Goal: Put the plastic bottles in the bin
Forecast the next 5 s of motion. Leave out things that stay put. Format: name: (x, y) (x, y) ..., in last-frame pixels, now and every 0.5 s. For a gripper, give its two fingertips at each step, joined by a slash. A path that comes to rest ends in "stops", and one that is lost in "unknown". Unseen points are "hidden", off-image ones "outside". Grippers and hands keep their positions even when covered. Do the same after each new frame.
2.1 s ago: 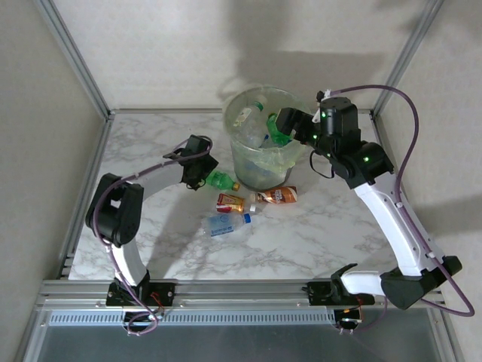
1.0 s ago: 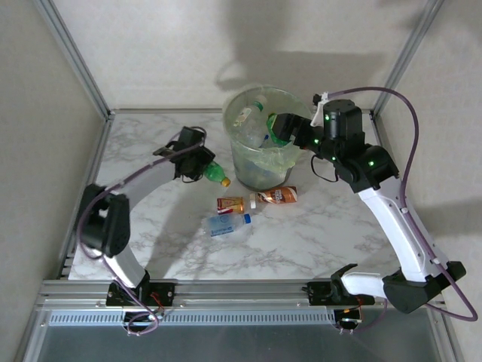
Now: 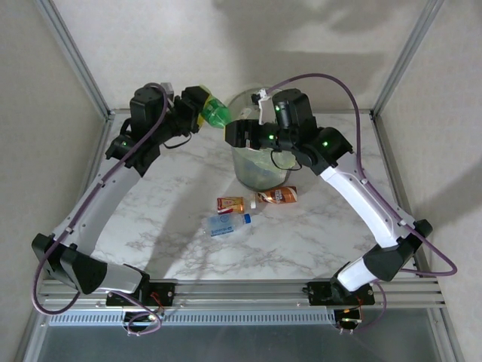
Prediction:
green bottle with orange cap: (215, 113) (223, 113) (245, 104) (271, 93) (280, 102) (288, 112) stops
robot's left gripper: (196, 103)/(199, 87) (207, 102)/(211, 87) (209, 107)/(216, 81) (189, 106)/(204, 83) (176, 120)/(195, 101) (176, 125)/(195, 107) (177, 131)/(195, 115) (177, 161)/(195, 147) (184, 192)/(200, 178) (200, 204)/(224, 195) (226, 209)/(252, 214)
robot's right gripper: (228, 129)/(245, 128) (230, 129)/(241, 128) (237, 126)/(245, 126) (282, 106)/(290, 108) (292, 119)/(303, 123) (295, 113)/(310, 118) (299, 103)/(307, 106) (293, 111)/(301, 114) (272, 107)/(293, 109) (272, 125)/(297, 126) (270, 122)/(296, 124)

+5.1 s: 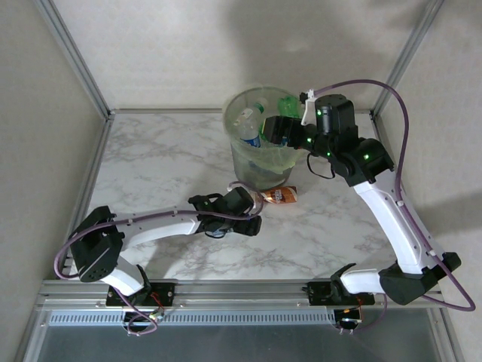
clear bottle with blue cap and label: (225, 224) (225, 224) (228, 228) (228, 232) (231, 226) (241, 198) (252, 164) (253, 164) (255, 162) (262, 114) (261, 105)
robot's left gripper: (225, 207)/(252, 213) (213, 199)/(240, 207) (211, 210)/(236, 220) (215, 217)/(234, 224) (219, 210)/(235, 216) (228, 178)/(245, 184) (233, 144)/(252, 151) (235, 144)/(254, 151) (233, 141)/(260, 151) (164, 111)/(196, 100) (158, 146)/(184, 130)
robot's right gripper: (270, 122)/(296, 124) (270, 127)/(297, 129) (275, 125)/(301, 128) (276, 125)/(301, 128) (279, 118)/(303, 122) (269, 118)/(293, 122) (260, 122)/(280, 125) (257, 129)/(273, 132) (260, 127)/(268, 129) (289, 79)/(294, 83) (277, 59)/(282, 64)

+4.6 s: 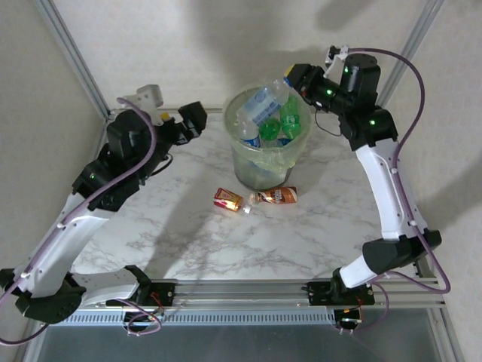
clear bottle with blue cap and label: (264, 104) (260, 105) (257, 107) (258, 108) (261, 110) (265, 111) (273, 109) stops
red and gold labelled bottle: (231, 201) (231, 201) (231, 201) (231, 201) (231, 201) (231, 201) (231, 201) (233, 201) (230, 194) (214, 113) (244, 96)
robot's left gripper: (153, 112)/(183, 98) (155, 150)/(180, 133) (158, 154)/(181, 137) (173, 176)/(190, 161) (181, 179)/(196, 163) (193, 188)/(209, 171) (207, 196)/(223, 180) (213, 196)/(224, 183) (206, 187)/(217, 174) (176, 113)/(187, 96) (217, 85)/(228, 71)
robot's right gripper: (291, 70)/(296, 75) (276, 62)/(280, 68) (278, 74)/(293, 89) (266, 64)/(276, 70) (248, 89)/(257, 91) (251, 81)/(270, 85) (279, 119)/(299, 122) (288, 124)/(310, 127) (285, 122)/(305, 125) (291, 113)/(313, 116) (306, 116)/(328, 120)

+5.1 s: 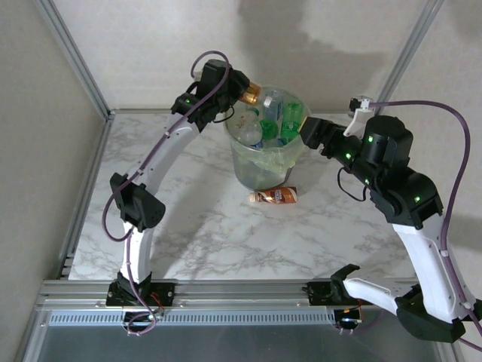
brown coffee bottle: (276, 196) (276, 196) (276, 196) (276, 196) (276, 196) (276, 196) (276, 195) (283, 179) (300, 139) (306, 114) (295, 116)
robot's left gripper: (222, 89)/(234, 75) (218, 91)/(237, 70) (176, 96)/(194, 80) (159, 166)/(175, 151) (165, 170)/(180, 155) (168, 170)/(184, 156) (168, 171)/(184, 157) (168, 164)/(184, 149) (171, 139)/(186, 123) (169, 133)/(185, 117) (162, 131)/(178, 115)
robot's right gripper: (309, 117)/(331, 122) (309, 119)/(332, 124) (297, 178)/(315, 185) (293, 191)/(306, 208) (289, 187)/(298, 207) (287, 184)/(295, 203) (287, 187)/(294, 204) (298, 184)/(306, 197) (330, 145)/(342, 158) (323, 79)/(340, 89) (307, 92)/(324, 96)

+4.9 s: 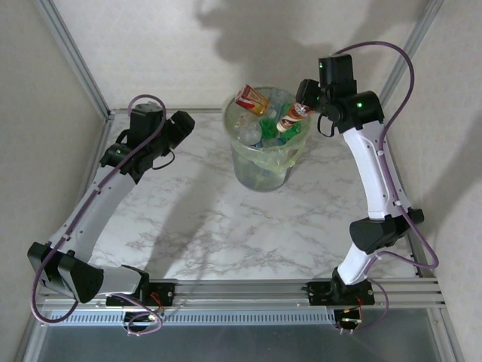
brown coffee bottle: (296, 114) (293, 124) (283, 124) (281, 121) (280, 122) (279, 123) (279, 123) (279, 122) (279, 122) stops
robot's left gripper: (162, 131)/(178, 115) (163, 132)/(179, 116) (163, 131)/(178, 115) (170, 127)/(184, 111) (171, 127)/(185, 110) (169, 133)/(182, 117) (167, 133)/(180, 117) (167, 142)/(181, 126) (166, 136)/(180, 120) (205, 71)/(211, 63) (237, 85)/(243, 79)
robot's right gripper: (309, 90)/(327, 95) (293, 96)/(320, 100) (277, 95)/(302, 100) (282, 89)/(300, 93) (281, 96)/(288, 98) (281, 98)/(295, 102) (265, 87)/(277, 89) (252, 90)/(263, 92) (262, 71)/(280, 74) (304, 114)/(320, 117) (321, 139)/(335, 144)

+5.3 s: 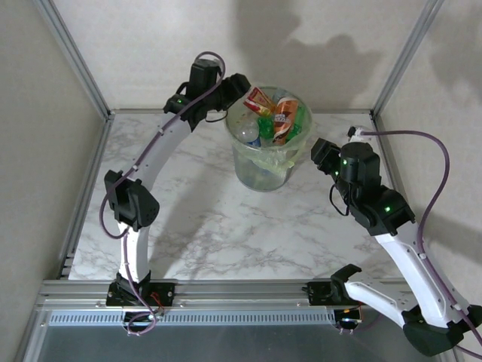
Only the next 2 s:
robot's left gripper: (230, 88)/(241, 78) (154, 88)/(180, 68) (111, 193)/(133, 174) (116, 184)/(140, 169) (119, 183)/(144, 169)
robot's right gripper: (324, 140)/(340, 146) (328, 163)/(356, 176) (350, 182)/(375, 196) (341, 171)/(367, 180) (328, 174)/(354, 178)

